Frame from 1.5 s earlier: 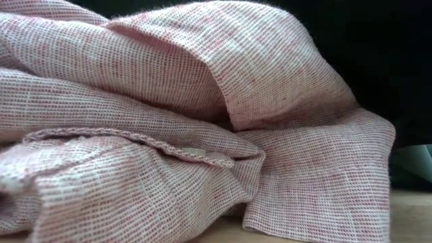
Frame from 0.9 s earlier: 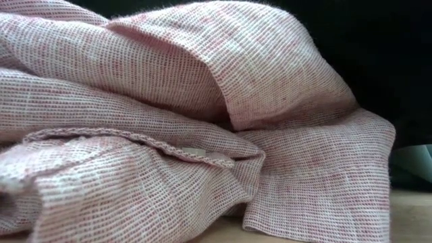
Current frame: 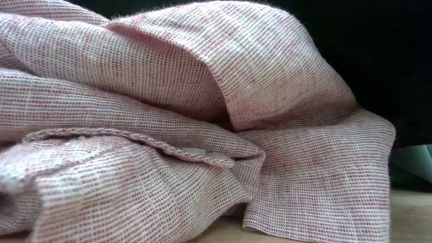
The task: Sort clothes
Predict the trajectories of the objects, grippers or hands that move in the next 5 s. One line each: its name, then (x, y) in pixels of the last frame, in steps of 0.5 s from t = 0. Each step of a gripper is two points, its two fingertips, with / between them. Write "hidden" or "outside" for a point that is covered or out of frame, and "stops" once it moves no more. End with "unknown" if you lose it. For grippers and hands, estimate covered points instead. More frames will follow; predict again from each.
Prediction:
green garment: (414, 165) (414, 165) (414, 165) (414, 165) (308, 5) (327, 5) (344, 11) (344, 11) (344, 11) (346, 12) (354, 17)
black garment: (344, 61) (344, 61) (344, 61) (344, 61) (352, 77) (353, 79) (354, 85) stops

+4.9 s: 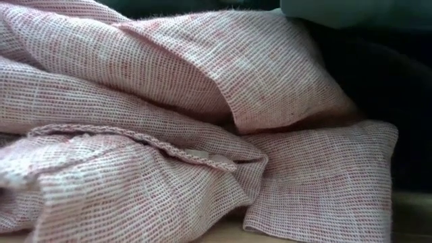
green garment: (351, 15) (365, 24) stops

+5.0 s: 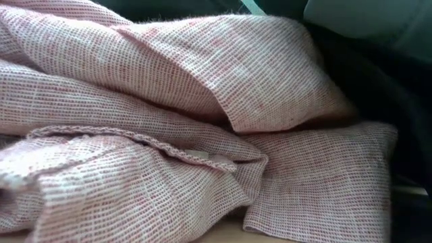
green garment: (365, 24) (272, 10) (253, 8) hidden hidden hidden hidden hidden hidden hidden hidden
black robot gripper: outside (307, 16)/(303, 3) (302, 19)/(296, 10) (299, 16)/(294, 4) (298, 12)/(295, 1) (310, 9)/(306, 2) (327, 16)/(321, 11) (344, 24)/(337, 20) (358, 30)/(350, 27) (361, 32)/(349, 28) (330, 35)/(314, 31)

